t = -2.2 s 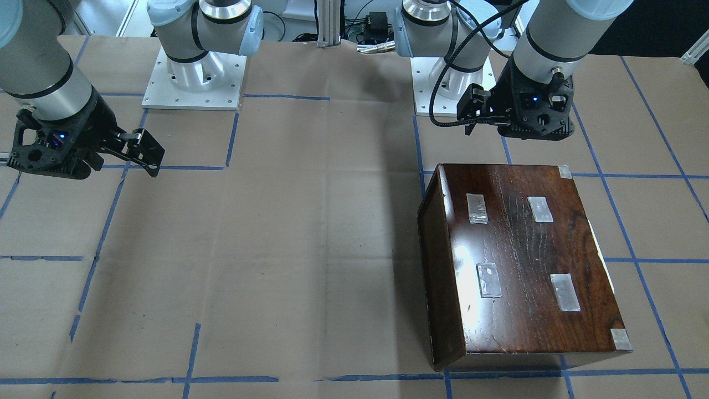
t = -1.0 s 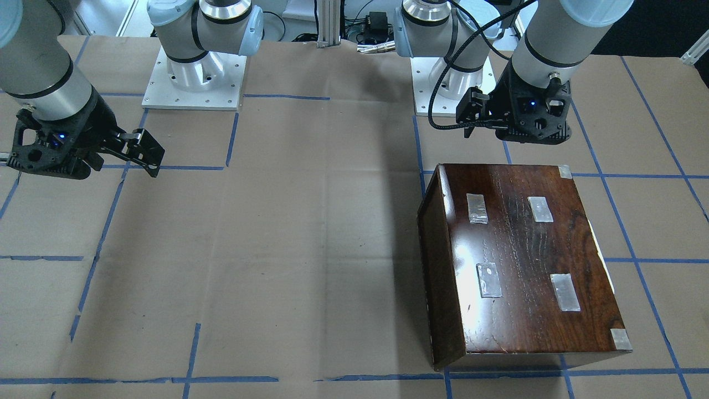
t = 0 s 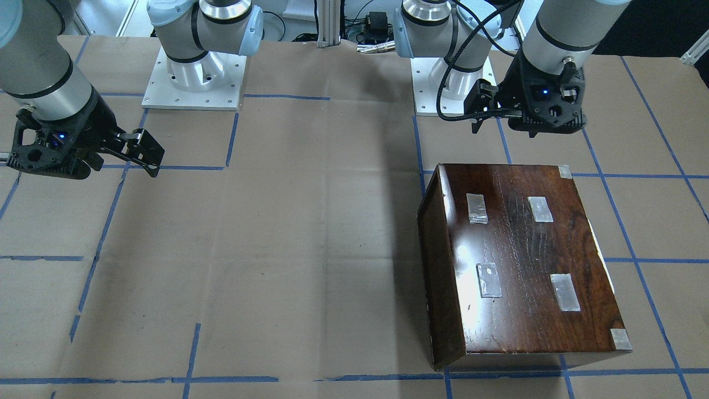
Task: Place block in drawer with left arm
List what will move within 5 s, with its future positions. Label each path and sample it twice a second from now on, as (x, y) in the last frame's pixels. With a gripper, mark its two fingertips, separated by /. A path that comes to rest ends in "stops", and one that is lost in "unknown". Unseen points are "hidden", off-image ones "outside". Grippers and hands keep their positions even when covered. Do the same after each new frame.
light wooden drawer: (532, 262) (532, 262) (532, 262) (532, 262) (532, 262) (532, 262) (532, 262) (532, 262) (533, 262) (536, 262) (549, 262)
robot's left gripper: (537, 136)/(486, 133) (608, 165)/(560, 168) (661, 204)/(616, 205) (661, 225)/(624, 225) (637, 239)/(606, 234) (624, 248)/(596, 243) (624, 255)/(596, 250) (618, 263)/(591, 257) (615, 264)/(588, 258) (622, 259)/(593, 253) (637, 255)/(605, 250)

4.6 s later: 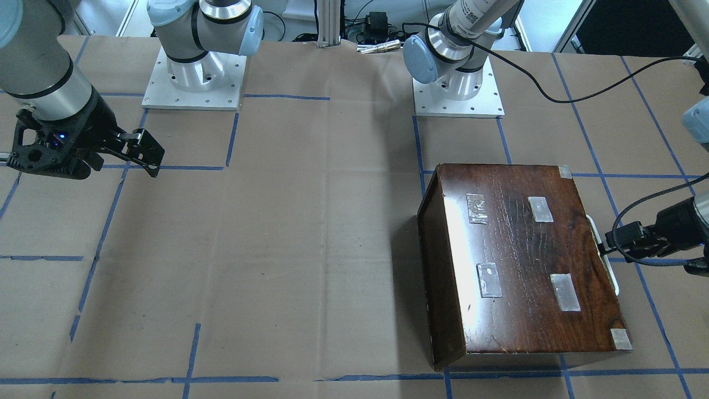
light wooden drawer: (536, 262) (550, 262) (564, 262) (576, 262) (586, 262) (593, 262) (600, 262) stops
robot's left gripper: (623, 258)/(594, 253) (639, 254)/(607, 250) (657, 248)/(623, 246) (671, 242)/(638, 241) (683, 237)/(650, 237) (704, 238)/(668, 238) outside outside outside outside outside

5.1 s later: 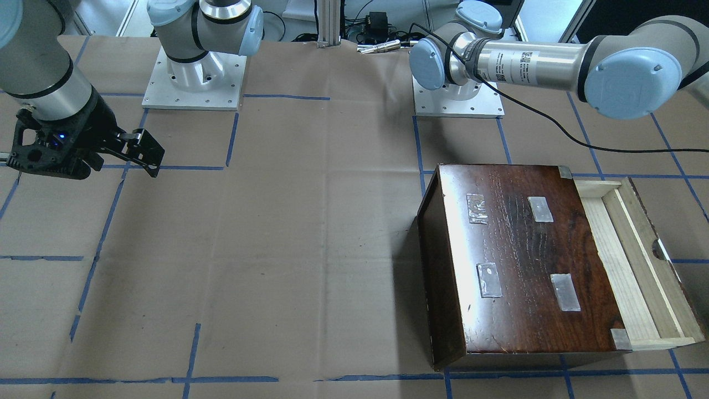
yellow block: hidden hidden hidden hidden hidden (626, 245) (619, 250) (614, 252) stops
robot's left gripper: outside outside outside (680, 214)/(655, 210) (652, 233)/(628, 230) (630, 244)/(606, 241) (623, 250)/(600, 246) (625, 250)/(595, 245) (652, 241)/(608, 235) (669, 203)/(619, 196) (599, 150)/(548, 147)

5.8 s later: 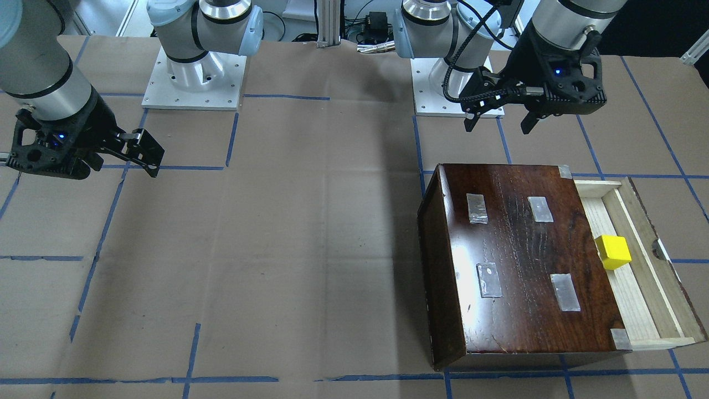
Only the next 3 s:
robot's left gripper: (514, 132)/(463, 130) (519, 134)/(469, 136) (515, 148)/(465, 150) (511, 158)/(461, 159) stops

